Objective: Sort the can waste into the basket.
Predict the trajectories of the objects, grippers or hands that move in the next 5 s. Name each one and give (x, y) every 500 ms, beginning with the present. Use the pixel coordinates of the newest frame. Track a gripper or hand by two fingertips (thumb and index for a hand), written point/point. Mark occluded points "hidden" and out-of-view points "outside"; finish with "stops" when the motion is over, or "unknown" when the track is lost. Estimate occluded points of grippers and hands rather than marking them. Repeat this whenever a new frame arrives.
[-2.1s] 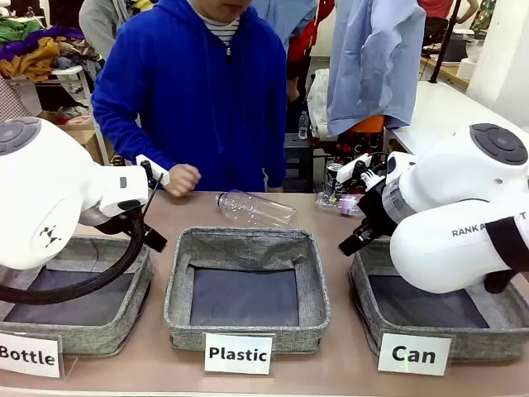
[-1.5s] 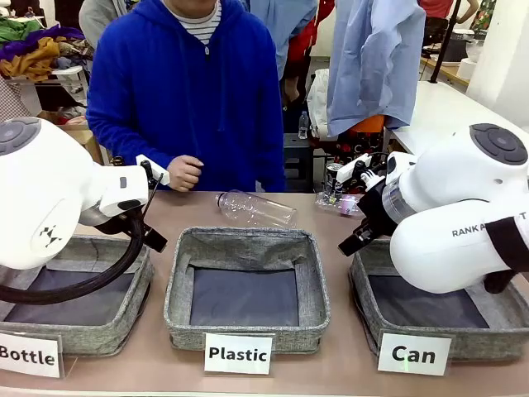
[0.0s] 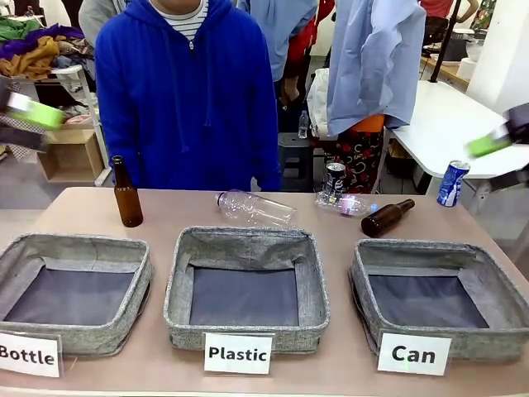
brown glass bottle: (387, 218) (387, 218) (387, 218) (387, 218) (388, 217) (389, 217) (372, 183) (286, 150) (204, 134) (151, 101) (78, 116)
hand on the left: outside outside outside outside outside outside outside (198, 143)/(193, 157) (197, 120)/(187, 141) (158, 103)/(140, 114) (99, 128)/(69, 133)
hand on the right: outside outside outside (385, 138)/(394, 140) (387, 169)/(400, 175) (388, 201)/(406, 210) (373, 175)/(392, 184) (297, 143)/(303, 153) (229, 144)/(225, 155) (222, 156)/(223, 164) (226, 175)/(232, 182)
robot's left gripper: (78, 127)/(67, 144) outside outside outside outside outside outside outside outside outside outside
robot's right gripper: (479, 191)/(458, 158) outside outside outside (480, 192)/(459, 165) outside outside outside outside (461, 181)/(433, 168) (388, 172)/(364, 178)

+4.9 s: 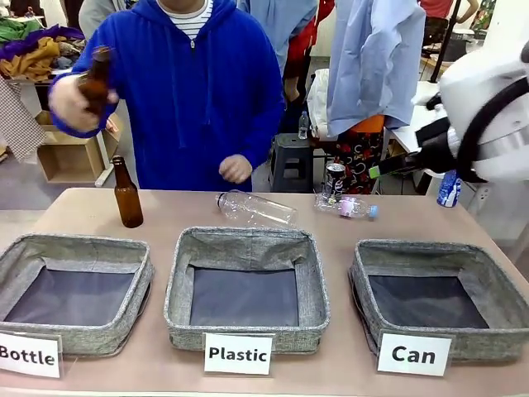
brown glass bottle: (97, 84) (5, 246) (21, 276) (40, 289) (60, 290) (78, 292) (92, 294) (102, 295) (107, 295) stops
crushed black Pepsi can: (333, 183) (333, 183) (333, 183) (333, 183) (333, 183) (333, 183) (333, 182) (333, 179) (358, 189) (401, 209) (443, 228)
hand on the left: (116, 98)/(87, 104) (34, 249)/(0, 246) (43, 269)/(2, 270) (51, 236)/(19, 240) (92, 180)/(80, 187) (149, 158)/(146, 167) outside outside outside outside outside
hand on the right: (220, 171)/(225, 178) (252, 192)/(259, 198) outside outside outside outside outside outside outside outside (319, 175)/(330, 177)
robot's right gripper: (395, 171)/(369, 174) (388, 173)/(364, 179) (375, 156)/(358, 165) (361, 173)/(346, 184) (354, 175)/(339, 186) (348, 174)/(331, 183) (337, 172)/(328, 176) (333, 174)/(327, 176) (334, 153)/(329, 156) (355, 157)/(351, 161) (421, 224)/(425, 230)

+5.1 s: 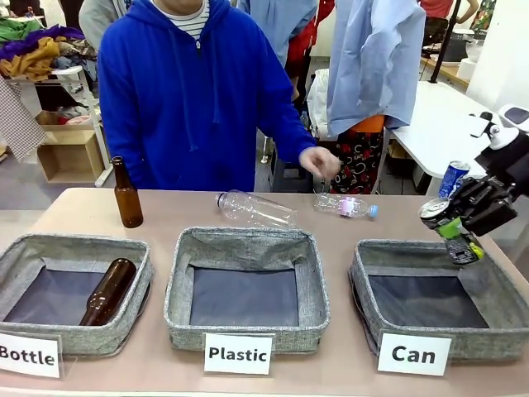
crushed black Pepsi can: (451, 232) (424, 259) (406, 285) (409, 298) (410, 304) stops
small plastic bottle with pink label and blue cap: (345, 206) (345, 206) (345, 207) (341, 198) (325, 204) (301, 256) (282, 288) (284, 289) stops
hand on the right: (319, 175)/(330, 177) (335, 205)/(356, 196) (341, 217)/(366, 203) (333, 207)/(365, 192) (311, 212)/(351, 202) (281, 262)/(322, 265) (278, 256)/(327, 263) (281, 181)/(307, 184) (275, 160)/(286, 158) (270, 191)/(279, 191) outside
robot's right gripper: (431, 228)/(435, 234) (435, 219)/(441, 231) (436, 217)/(445, 236) (431, 190)/(430, 189) (434, 177)/(435, 143) (507, 168)/(525, 132) (488, 165)/(503, 128) (488, 164)/(504, 127) (489, 163)/(503, 131) (527, 185)/outside outside

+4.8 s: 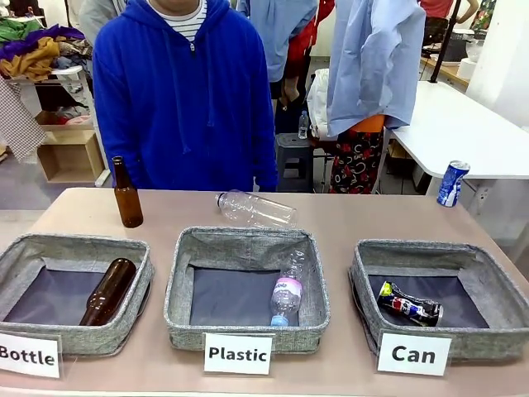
brown glass bottle: (126, 195) (126, 195) (126, 195) (126, 195) (126, 195) (126, 195) (124, 191) (114, 172) (56, 203) (23, 255) (20, 290)
blue Pocari Sweat can: (452, 184) (452, 184) (452, 184) (452, 184) (452, 184) (452, 184) (452, 184) (452, 184) (462, 184) (470, 176) (500, 154)
hand on the left: outside outside outside (145, 141)/(141, 148) (127, 147)/(101, 156) (136, 175)/(111, 181) (141, 193)/(118, 196) (131, 172)/(107, 175) (76, 212)/(39, 214) (51, 257)/(5, 258) (41, 280)/(0, 278)
robot's right gripper: outside outside (519, 192)/(510, 202) (490, 190)/(481, 201) (472, 184)/(462, 194) (461, 179)/(450, 188) (458, 174)/(445, 181) (448, 175)/(445, 176) (447, 174)/(444, 176) (451, 165)/(450, 165) (464, 143)/(464, 143)

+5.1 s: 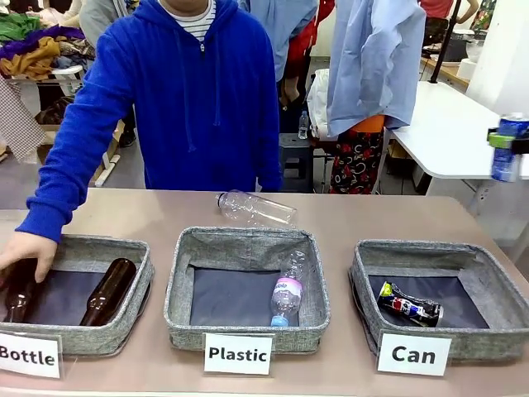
brown glass bottle: (21, 293) (41, 293) stops
blue Pocari Sweat can: (508, 148) (523, 204) (497, 226) (477, 237) (458, 258) (431, 285) (432, 291) stops
large clear plastic bottle: (257, 210) (257, 210) (257, 210) (257, 210) (257, 210) (257, 210) (257, 210) (257, 210) (256, 206) (254, 197) (252, 187)
hand on the left: (39, 280)/(0, 279) (55, 214)/(28, 218) (116, 167)/(106, 173) outside outside outside outside (193, 161)/(194, 171) (234, 164)/(232, 180) (250, 174)/(243, 193) (266, 184)/(255, 205)
robot's right gripper: (475, 141)/(476, 141) (523, 232)/(526, 232) (467, 254)/(469, 254) (446, 244)/(467, 259) (443, 249)/(466, 263) (436, 239)/(460, 252) (426, 186)/(450, 165) (433, 157)/(454, 125) stops

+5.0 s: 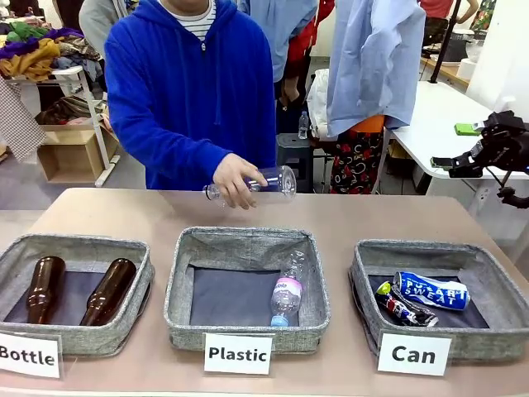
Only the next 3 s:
large clear plastic bottle: (252, 187) (245, 228) (250, 274) (249, 293) (240, 292) stops
hand on the left: (266, 184)/(255, 205) (258, 220)/(243, 248) (246, 227)/(233, 246) (216, 211)/(207, 221) (176, 191)/(171, 200) outside outside

